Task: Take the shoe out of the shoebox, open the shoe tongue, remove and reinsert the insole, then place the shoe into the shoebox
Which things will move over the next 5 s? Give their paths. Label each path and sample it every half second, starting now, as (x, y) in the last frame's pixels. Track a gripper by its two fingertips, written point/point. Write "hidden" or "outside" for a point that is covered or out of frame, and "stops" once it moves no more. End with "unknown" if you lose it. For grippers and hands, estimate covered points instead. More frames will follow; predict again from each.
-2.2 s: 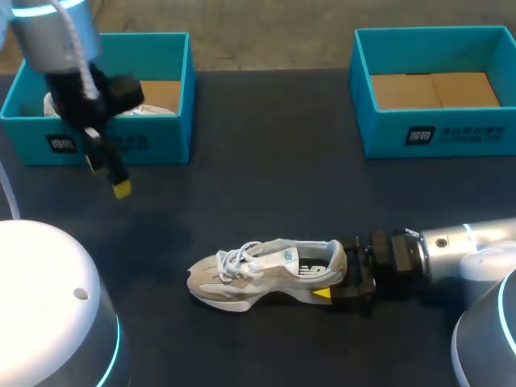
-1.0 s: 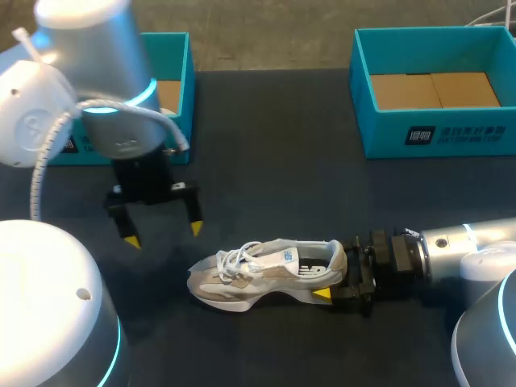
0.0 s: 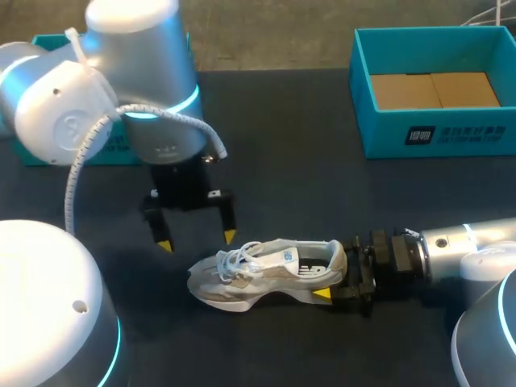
robot's left gripper: (174, 248)/(224, 239) (218, 253)/(267, 246) (253, 254)/(300, 248) (262, 256)/(307, 256) (257, 263)/(301, 267) (249, 260)/(288, 269) (256, 260)/(283, 266) (256, 256)/(273, 258) (264, 250)/(267, 251) (235, 252)/(237, 252) (192, 272)/(195, 272)

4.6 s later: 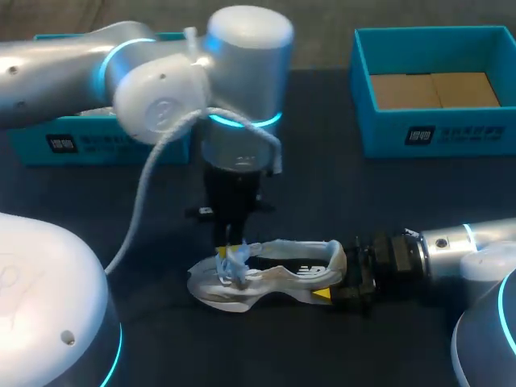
robot's left gripper: (224, 255)/(227, 254) (191, 275)/(194, 275) (183, 282)/(198, 279) (174, 265)/(197, 261) (173, 235)/(196, 232) (192, 230)/(192, 230) (205, 225)/(206, 225) (252, 222)/(252, 223) (272, 235)/(272, 236) (292, 253)/(292, 254) (295, 267)/(295, 268)

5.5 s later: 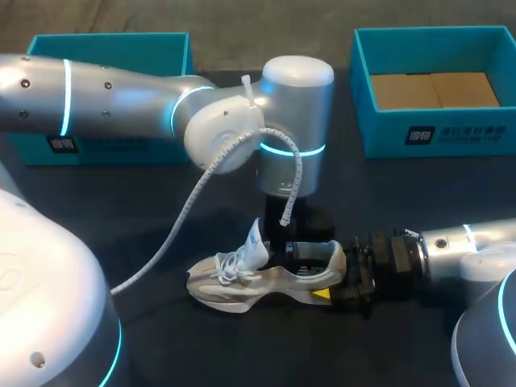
blue and black insole: (272, 275) (272, 275) (272, 275) (272, 274) (272, 273) (272, 268) (271, 265) (270, 261) (272, 264) stops
robot's left gripper: (276, 283)/(276, 284) (276, 288)/(276, 289) (281, 286)/(281, 292) (280, 272)/(280, 285) (278, 266)/(279, 269) (280, 267)/(280, 269) (276, 262)/(276, 264) (269, 255)/(269, 256) (282, 245)/(279, 259) (291, 248)/(290, 266) (296, 254)/(298, 273)

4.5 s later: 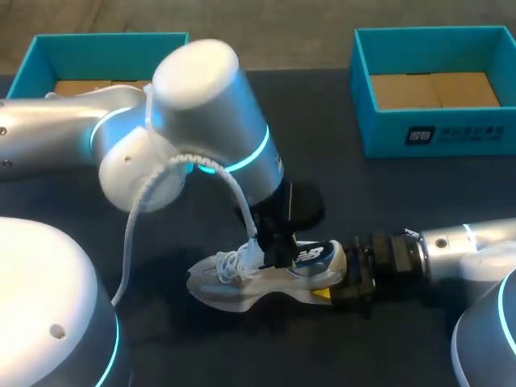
robot's left gripper: (291, 248)/(290, 266) (296, 254)/(298, 273) (303, 262)/(303, 267) (310, 265)/(310, 266) (307, 271)/(307, 271) (308, 266)/(308, 267) (310, 284)/(310, 285) (308, 278)/(308, 279) (307, 266)/(313, 279) (313, 260)/(319, 272) (311, 260)/(315, 268)

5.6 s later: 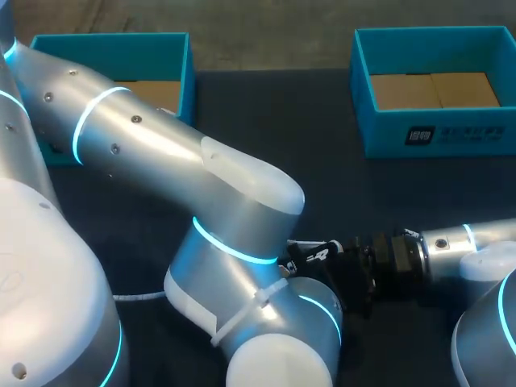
blue and black insole: (277, 266) (281, 263) (281, 262) (281, 261) (281, 260) (281, 260) (281, 260) (281, 260) (281, 258) (288, 257) (295, 255)
robot's left gripper: (319, 267)/(320, 269) (326, 261)/(327, 262) (320, 261)/(324, 270) (320, 256)/(323, 264) (321, 257)/(322, 258) (314, 251)/(320, 264) (308, 254)/(314, 268) (312, 245)/(318, 258) (319, 252)/(321, 255) (325, 252)/(326, 254) (337, 249)/(338, 252)

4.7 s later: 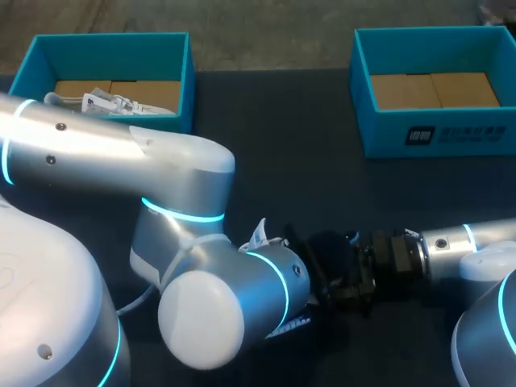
blue and black insole: (291, 257) (297, 254) (309, 249) (325, 239) (335, 212) (340, 177) (346, 141) (335, 131) (321, 113) (277, 108) (228, 112)
robot's left gripper: (329, 252)/(330, 255) (339, 247)/(340, 249) (345, 237)/(347, 239) (359, 222)/(361, 224) (380, 199)/(382, 201) (397, 165)/(398, 167) (382, 96)/(384, 97) (369, 86)/(370, 87) (366, 62)/(367, 62) (303, 54)/(303, 55) (236, 47)/(236, 47)

